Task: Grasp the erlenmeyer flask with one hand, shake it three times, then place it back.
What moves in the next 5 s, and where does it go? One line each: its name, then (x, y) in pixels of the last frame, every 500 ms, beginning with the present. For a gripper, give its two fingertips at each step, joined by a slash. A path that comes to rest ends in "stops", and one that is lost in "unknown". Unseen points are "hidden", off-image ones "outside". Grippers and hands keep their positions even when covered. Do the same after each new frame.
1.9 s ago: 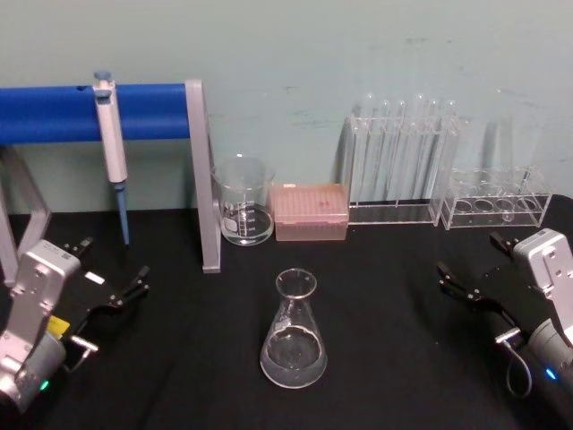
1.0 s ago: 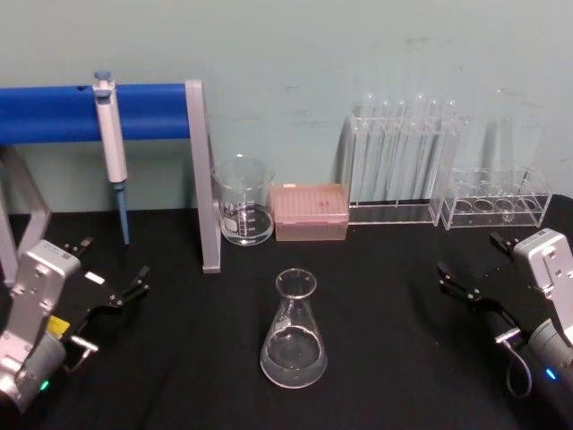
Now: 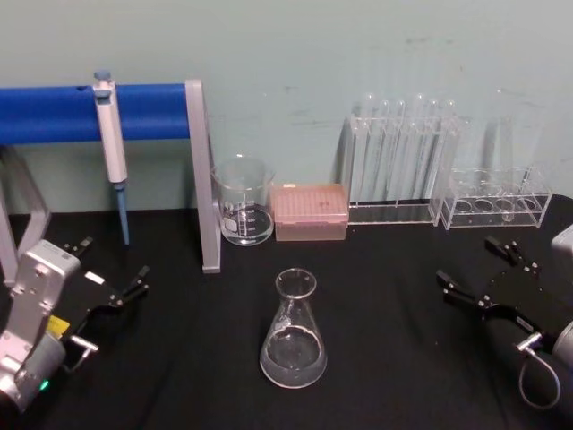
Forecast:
robot's right gripper: (442, 274)/(489, 242) (406, 292)/(448, 255) (366, 306)/(402, 264) (334, 313)/(367, 268) (310, 319)/(340, 272) (288, 319)/(317, 272) (274, 316)/(302, 270) (265, 318)/(292, 272) (264, 319)/(292, 273) (265, 318)/(292, 273) (269, 308)/(285, 281)

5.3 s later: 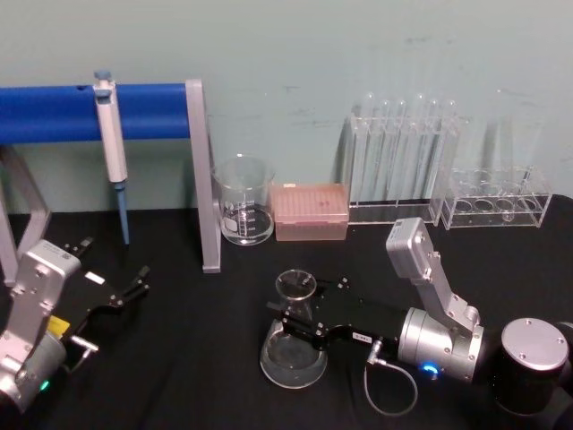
glass erlenmeyer flask: (294, 331) (289, 324) (284, 315) (276, 301) (274, 295) (269, 301) (261, 311) (256, 316) (271, 294) (314, 261) (354, 250)
robot's right gripper: (271, 305)/(284, 284) (271, 304)/(284, 283) (263, 287)/(276, 266) (256, 271)/(269, 249) (254, 266)/(267, 244) (252, 267)/(265, 246) (240, 284)/(252, 260) (234, 291)/(245, 267) (249, 265)/(264, 244) (300, 225)/(320, 210) (348, 210)/(371, 200)

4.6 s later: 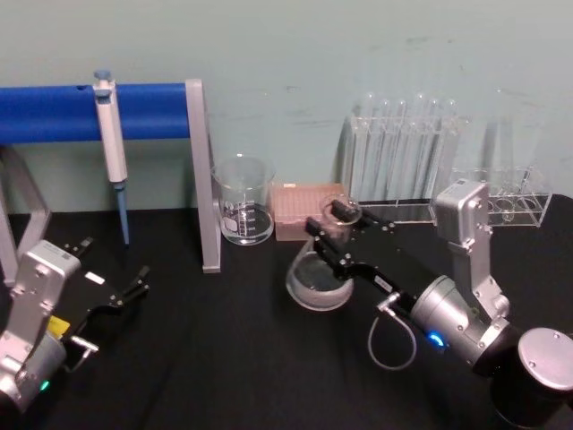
glass erlenmeyer flask: (325, 256) (361, 248) (335, 256) (301, 272) (279, 286) (295, 276) (323, 258) (333, 256) (343, 253) (324, 260) (292, 275)
robot's right gripper: (311, 221)/(332, 206) (350, 210)/(373, 199) (328, 216)/(350, 204) (284, 237)/(304, 220) (254, 258)/(273, 238) (267, 247)/(286, 229) (316, 218)/(338, 205) (355, 210)/(378, 199) (349, 210)/(372, 199) (308, 223)/(330, 209) (272, 240)/(292, 222)

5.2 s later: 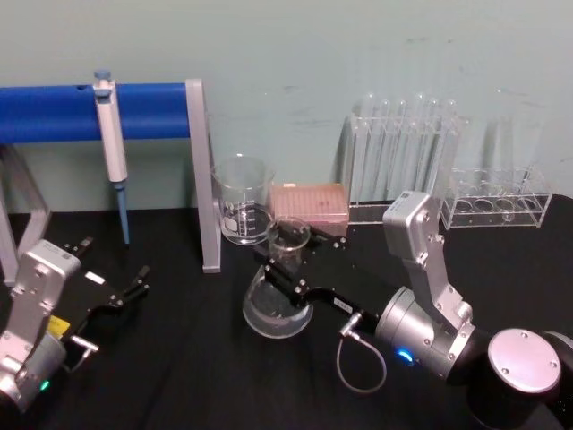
glass erlenmeyer flask: (280, 281) (273, 286) (276, 285) (277, 292) (277, 300) (275, 307) (273, 312) (273, 316) stops
robot's right gripper: (260, 247)/(280, 228) (252, 254)/(271, 234) (255, 253)/(273, 234) (254, 263)/(271, 243) (253, 271)/(270, 252) (252, 279)/(269, 260) (249, 283)/(265, 264) (249, 287)/(265, 269) (249, 291)/(265, 272) stops

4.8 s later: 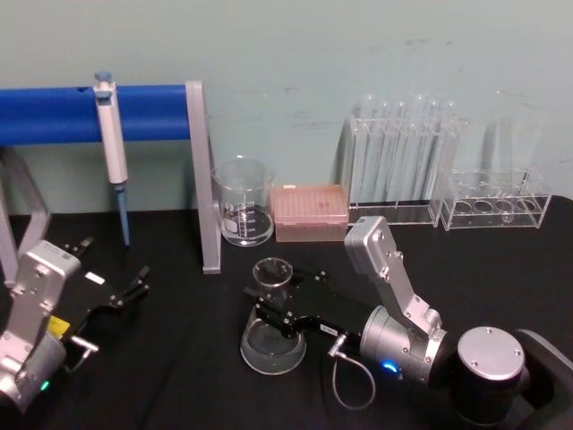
robot's right gripper: (250, 292)/(266, 273) (250, 293)/(266, 274) (243, 306)/(274, 269) (241, 306)/(276, 265) (241, 305)/(276, 264) (247, 308)/(282, 266) (271, 316)/(306, 273) (317, 302)/(357, 265) (343, 264)/(389, 234) (348, 248)/(396, 223) (347, 251)/(395, 228)

